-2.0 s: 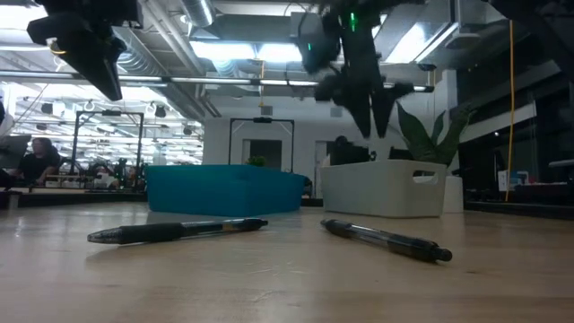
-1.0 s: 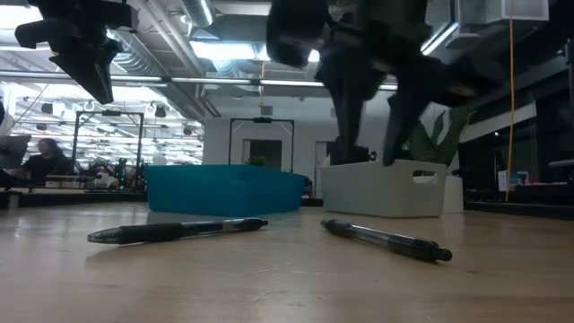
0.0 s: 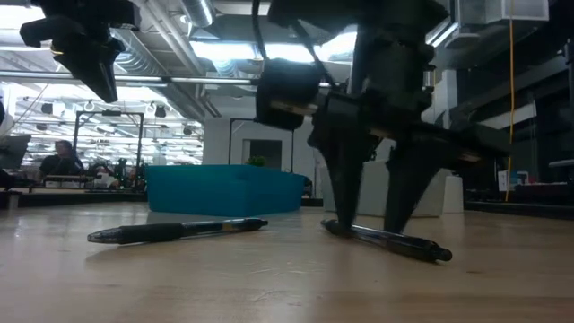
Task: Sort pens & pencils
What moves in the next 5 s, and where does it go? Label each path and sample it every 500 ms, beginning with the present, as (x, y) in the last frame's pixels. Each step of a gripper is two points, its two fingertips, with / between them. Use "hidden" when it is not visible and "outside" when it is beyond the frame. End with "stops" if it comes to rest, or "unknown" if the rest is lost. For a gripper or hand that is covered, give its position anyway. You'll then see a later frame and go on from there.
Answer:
black retractable pen: (385, 240) (382, 242) (386, 242) (393, 234) (410, 187) (431, 114) (413, 121) (395, 127) (384, 131) hidden hidden
robot's left gripper: (113, 102)/(110, 103) (115, 102)/(111, 102) (115, 102)/(111, 102) (115, 102)/(112, 102) (116, 101)/(113, 102) (119, 100)/(116, 101) (119, 100)/(116, 101) (118, 101)/(115, 101) (121, 100)/(118, 100) (125, 98)/(122, 99) (127, 98)/(124, 98)
robot's right gripper: (344, 239)/(384, 249) (351, 249)/(376, 254) (365, 253)/(375, 255) (378, 244)/(384, 245) (387, 202)/(392, 202) (426, 113)/(430, 113) (374, 124)/(377, 123) (378, 119)/(380, 119) (380, 146)/(382, 146) (385, 176)/(387, 176) (378, 179)/(384, 179)

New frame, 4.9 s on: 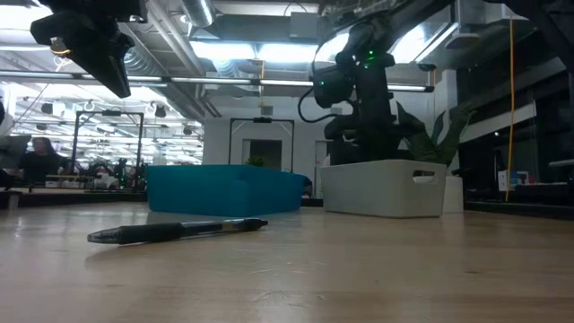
black retractable pen: (178, 231) (178, 231) (178, 231) (178, 231) (178, 231) (178, 231) (178, 231) (177, 231) (185, 218) (206, 190) (242, 141)
robot's left gripper: (127, 98)/(124, 98) (129, 97)/(127, 97) (126, 123)/(122, 122) (132, 133)/(125, 128) (217, 187)/(220, 184) (209, 191)/(215, 186) (206, 225)/(213, 223) (202, 239)/(208, 237) (204, 239)/(205, 239) (234, 190)/(236, 190) (247, 169)/(248, 169)
robot's right gripper: (380, 179)/(384, 179) (373, 177)/(386, 177) (359, 97)/(371, 100) outside outside outside outside outside outside outside outside

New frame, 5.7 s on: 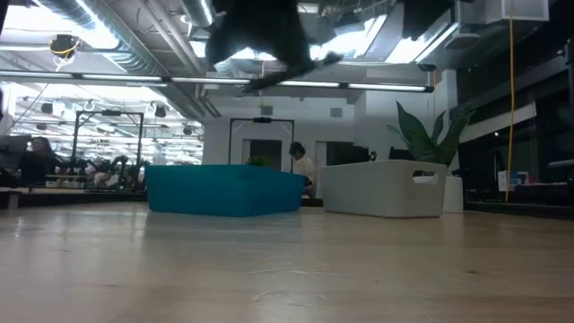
black retractable pen: (292, 73) (294, 34) (282, 28) (266, 31) (270, 26) (276, 18) (280, 16) (281, 17) (282, 18) stops
robot's left gripper: (304, 76)/(305, 75) (310, 25)/(312, 24) (277, 38)/(278, 37) (272, 31)/(273, 30) (274, 25)/(275, 23) (281, 16)/(282, 15) (284, 16)/(285, 14) (286, 13)/(287, 12) (287, 11)/(288, 10) stops
robot's right gripper: (405, 40)/(412, 41) (364, 45)/(371, 49) (320, 13)/(326, 21) (308, 4)/(316, 18) (291, 0)/(299, 19) outside/(298, 16) outside/(297, 12) outside/(296, 13) (292, 1)/(294, 7) stops

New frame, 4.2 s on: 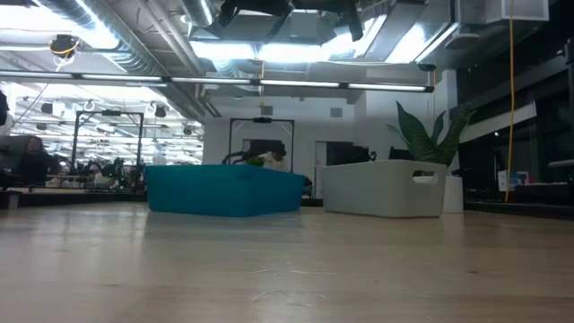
black retractable pen: (283, 19) (283, 21) (290, 32) (323, 63) (368, 109) (376, 149) hidden hidden hidden hidden hidden
robot's left gripper: (287, 11)/(288, 10) (287, 11)/(289, 8) (288, 11)/(290, 7) (273, 34)/(275, 31) (277, 56)/(279, 53) (273, 77)/(275, 74) (267, 83)/(269, 82) (266, 84)/(268, 82) (266, 84)/(269, 82) (266, 84)/(268, 82) (256, 52)/(258, 50)
robot's right gripper: (292, 2)/(294, 7) (292, 3)/(294, 7) (293, 5)/(294, 9) (319, 39)/(321, 41) (359, 88)/(362, 90) (358, 141)/(360, 142) (361, 162)/(363, 163) (364, 166)/(366, 167) (364, 179)/(366, 179) (357, 178)/(367, 180) (339, 98)/(349, 109)

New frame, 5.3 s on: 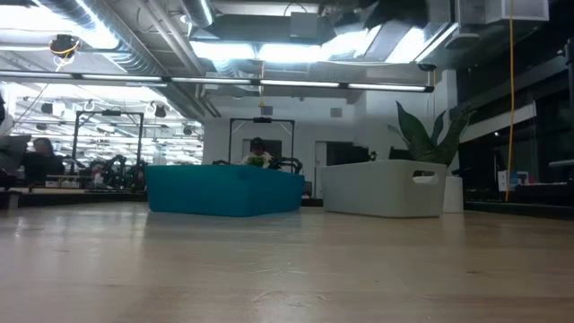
robot's left gripper: outside outside outside (197, 25)/(197, 24) (217, 38)/(217, 37) (224, 44)/(224, 43) (216, 30)/(216, 29) (211, 67)/(211, 65) (222, 74)/(222, 72) (243, 88)/(243, 87) (248, 102)/(248, 102)
robot's right gripper: (356, 17)/(361, 35) outside outside (482, 6)/(482, 20) (475, 21)/(479, 31) (484, 36)/(489, 45) (490, 9)/(493, 17) (488, 44)/(492, 54) (480, 93)/(486, 104) (497, 104)/(510, 111) (500, 109)/(515, 113)

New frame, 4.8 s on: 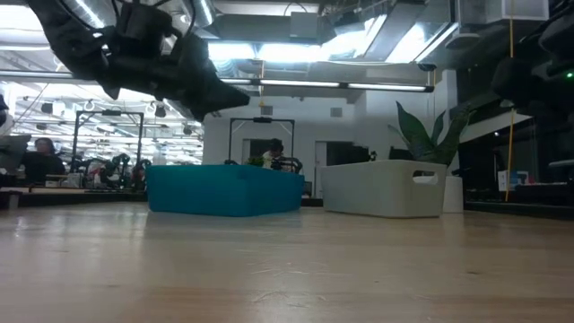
robot's left gripper: (249, 100)/(249, 100) (227, 108)/(227, 107) (220, 124)/(220, 124) (206, 107)/(206, 107) (159, 59)/(158, 58) (154, 74)/(154, 74) stops
robot's right gripper: (502, 107)/(517, 112) (496, 110)/(511, 114) (484, 148)/(497, 153) (497, 175)/(509, 183) (501, 178)/(513, 186) (501, 177)/(513, 186) (489, 166)/(501, 173) (477, 142)/(487, 147) (459, 121)/(469, 128) (471, 125)/(482, 129) (468, 103)/(479, 108)

